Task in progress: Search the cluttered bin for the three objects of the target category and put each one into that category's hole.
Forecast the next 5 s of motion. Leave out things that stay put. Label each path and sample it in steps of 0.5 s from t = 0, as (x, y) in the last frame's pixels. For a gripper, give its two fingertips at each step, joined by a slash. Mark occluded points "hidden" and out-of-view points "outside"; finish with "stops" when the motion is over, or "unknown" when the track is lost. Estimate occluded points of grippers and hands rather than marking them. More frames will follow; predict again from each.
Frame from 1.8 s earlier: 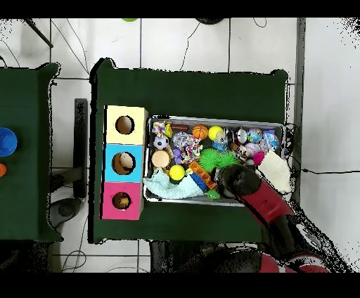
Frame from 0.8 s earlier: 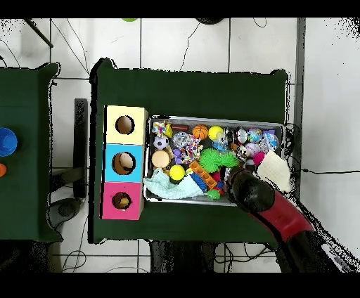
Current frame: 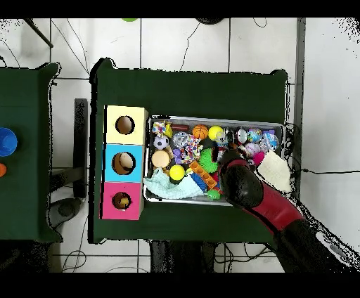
gripper: (218, 141)/(229, 142) (208, 134)/(219, 135) (197, 135)/(208, 135) (181, 142)/(191, 142) (175, 145)/(185, 147) (170, 148)/(179, 149) (166, 150)/(176, 151) (165, 150)/(175, 150) (169, 146)/(179, 147) (172, 143)/(182, 144) (170, 146)/(181, 146)

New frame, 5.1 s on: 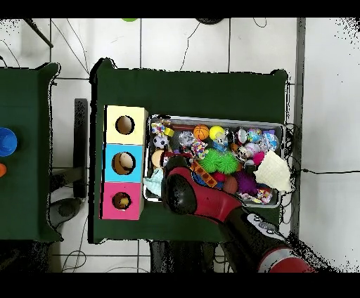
gripper: (170, 146)/(181, 146) (170, 141)/(181, 142) (171, 129)/(182, 130) (174, 116)/(186, 119) (176, 116)/(187, 119) (169, 124)/(179, 127) (164, 126)/(174, 129) (162, 125)/(172, 128) (162, 125)/(172, 127) (163, 127)/(173, 130) (166, 135)/(176, 137)

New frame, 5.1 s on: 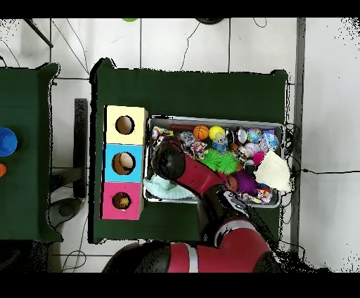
small soccer ball: (159, 145) hidden (162, 134) stops
crumpled multicoloured wrapper: (159, 134) (158, 141) (158, 131) (158, 127) stops
round wooden piece: hidden (159, 166) (160, 159) (160, 156) (161, 156) (161, 156) (161, 156) (161, 156) (161, 156) (161, 156) hidden
gripper: (167, 137)/(177, 140) (167, 144)/(177, 147) (159, 171)/(169, 174) (156, 202)/(166, 205) (173, 189)/(184, 192) (203, 165)/(214, 170) (207, 153)/(218, 159) (199, 142)/(210, 148) (193, 142)/(203, 149) (181, 146)/(190, 153) (168, 146)/(176, 153)

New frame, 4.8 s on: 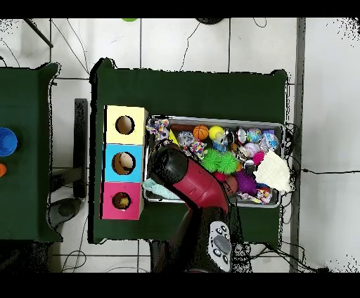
gripper: (172, 146)/(181, 153) (169, 145)/(177, 153) (179, 147)/(187, 155) (180, 149)/(188, 157) (174, 155)/(182, 162) (172, 155)/(179, 164) (180, 159)/(185, 167) (181, 160)/(186, 169) (179, 160)/(184, 169) (174, 163)/(179, 173) (174, 166)/(178, 175)

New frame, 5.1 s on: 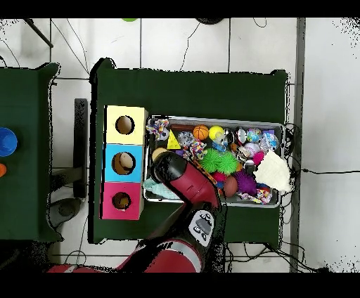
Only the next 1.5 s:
gripper: (174, 166)/(178, 176) (173, 165)/(177, 174) (173, 165)/(176, 175) (165, 169)/(168, 179)

